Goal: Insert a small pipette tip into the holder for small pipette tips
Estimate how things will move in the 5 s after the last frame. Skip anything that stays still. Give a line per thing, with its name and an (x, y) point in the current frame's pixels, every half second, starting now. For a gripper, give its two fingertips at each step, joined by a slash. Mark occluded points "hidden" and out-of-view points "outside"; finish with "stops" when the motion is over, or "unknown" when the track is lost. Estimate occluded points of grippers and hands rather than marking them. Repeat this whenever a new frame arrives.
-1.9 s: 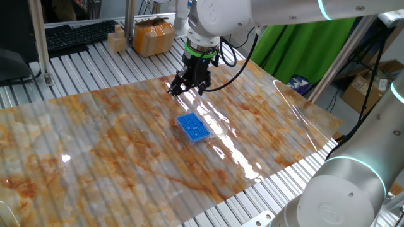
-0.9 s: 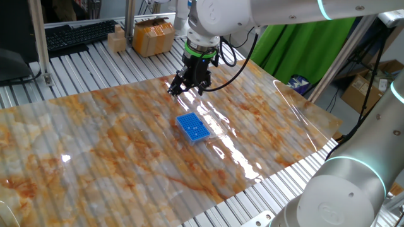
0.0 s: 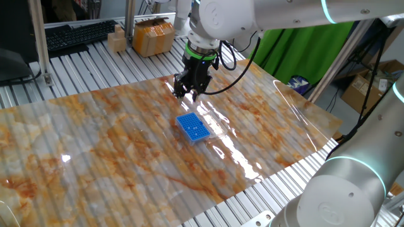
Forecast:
gripper: (183, 105)/(185, 105) (179, 111)/(179, 111) (176, 114)/(176, 114) (171, 120)/(171, 120) (166, 120)/(166, 120) (164, 122)/(164, 122) stops

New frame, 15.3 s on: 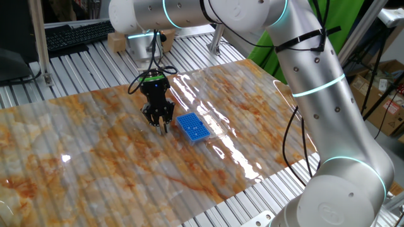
small clear pipette tip: (162, 132) (162, 132) (162, 132) (163, 133) (163, 133) (163, 133) (164, 131) (164, 128) (165, 125) (168, 119) (172, 115)
gripper: (161, 135)/(166, 134) (161, 135)/(166, 134) (162, 136)/(167, 134) (163, 135)/(166, 135) (164, 135)/(165, 135) (164, 135)/(165, 135) (164, 135)/(165, 135) (165, 132)/(166, 132) (165, 127)/(166, 127) (167, 121)/(168, 120) (172, 117)/(173, 117)

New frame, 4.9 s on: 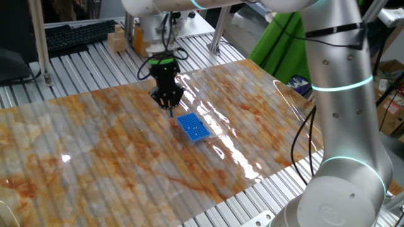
small clear pipette tip: (171, 116) (178, 111) (181, 108) (184, 106) (186, 104) stops
gripper: (171, 118)/(172, 118) (176, 113)/(177, 113) (181, 109)/(181, 109) (184, 105)/(184, 105) (185, 102)/(185, 102) stops

